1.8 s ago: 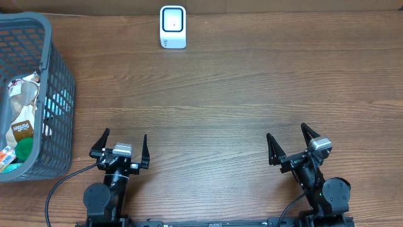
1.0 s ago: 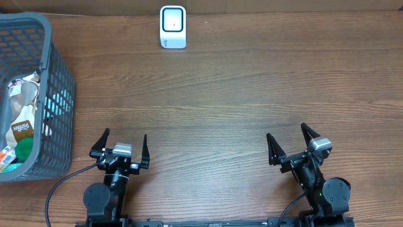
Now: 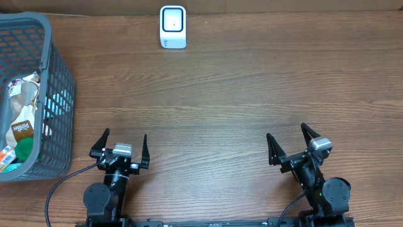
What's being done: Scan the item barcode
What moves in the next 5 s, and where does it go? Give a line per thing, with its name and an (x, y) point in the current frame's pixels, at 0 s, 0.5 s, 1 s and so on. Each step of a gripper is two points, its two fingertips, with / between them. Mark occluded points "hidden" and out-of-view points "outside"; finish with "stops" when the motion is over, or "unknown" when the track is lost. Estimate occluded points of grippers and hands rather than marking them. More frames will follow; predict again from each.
robot's left gripper: (110, 130)/(144, 136) (110, 130)/(144, 136) (110, 130)/(144, 136) (110, 130)/(144, 136) (110, 130)/(144, 136) (110, 130)/(144, 136) (110, 130)/(144, 136) (110, 131)/(144, 135) (105, 114)/(142, 120) (107, 91)/(143, 95) (105, 80)/(137, 75)

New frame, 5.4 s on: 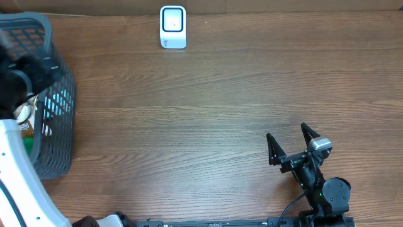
jar with green lid: (28, 148) (28, 148) (28, 148) (28, 148) hidden (20, 131) (54, 74) (147, 63) (212, 94) (228, 109) (236, 111)
robot's left gripper: (20, 91)/(52, 65) outside/(9, 105) (11, 162)/(31, 131) (20, 164)/(40, 136) (31, 158)/(44, 142) (18, 144)/(31, 127) (5, 76)/(23, 58) (138, 57)/(162, 58) (204, 91)/(221, 97) (224, 104)/(240, 111) (223, 103)/(249, 115)

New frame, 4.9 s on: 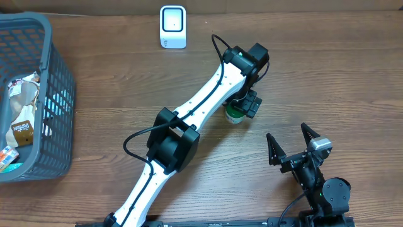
beige and brown snack pouch: (26, 110) (26, 110) (26, 110) (26, 110) (26, 110) (26, 110) (26, 110) (20, 103) (11, 92) (5, 77) (39, 65)
robot's left gripper: (223, 104)/(249, 115) (204, 65)/(237, 73) (44, 61)/(86, 41) outside outside/(11, 85) (11, 112)/(38, 93) (24, 121)/(43, 110) (31, 118)/(31, 118) outside outside outside

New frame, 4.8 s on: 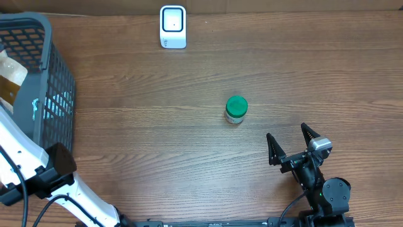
beige and brown snack pouch: (7, 75) (86, 49) (140, 68) (169, 109) stops
robot's left gripper: outside (56, 29)/(56, 29) (156, 75)/(156, 75) (164, 100)/(167, 100) (164, 86)/(186, 85) (50, 66)/(83, 46) outside/(4, 85) (22, 124)/(40, 105) (31, 124)/(47, 109) (42, 110)/(49, 104) (48, 109)/(49, 108)

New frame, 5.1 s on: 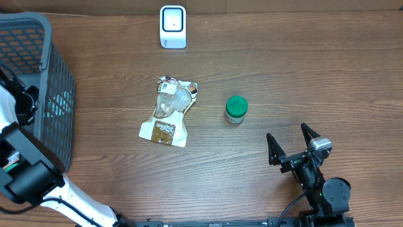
beige and brown snack pouch: (171, 112) (171, 112) (171, 112) (171, 112) (171, 112) (181, 114) (199, 117) (202, 117) stops
teal packet: (55, 105) (18, 59) (109, 76) (135, 95) (136, 108) (145, 113) (161, 115) stops
robot's left gripper: (45, 110)/(45, 109) outside (108, 77)/(108, 77) (122, 97)/(122, 97) (121, 106)/(122, 106) (140, 109)/(140, 109) (154, 111)/(155, 111) (144, 118)/(158, 113) (133, 87)/(152, 81) (27, 99)/(56, 78) outside/(10, 100)

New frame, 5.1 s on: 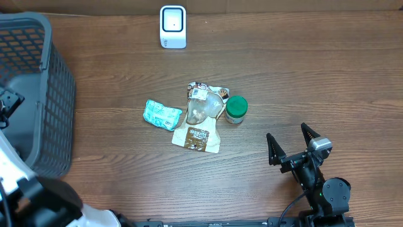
robot's left gripper: outside/(14, 107) (5, 157)/(24, 135) outside/(9, 149) outside/(18, 150) (15, 159)/(15, 158) (15, 138)/(15, 138) (5, 147)/(23, 134) (9, 159)/(26, 146) (16, 158)/(20, 154) (18, 151)/(18, 151) outside

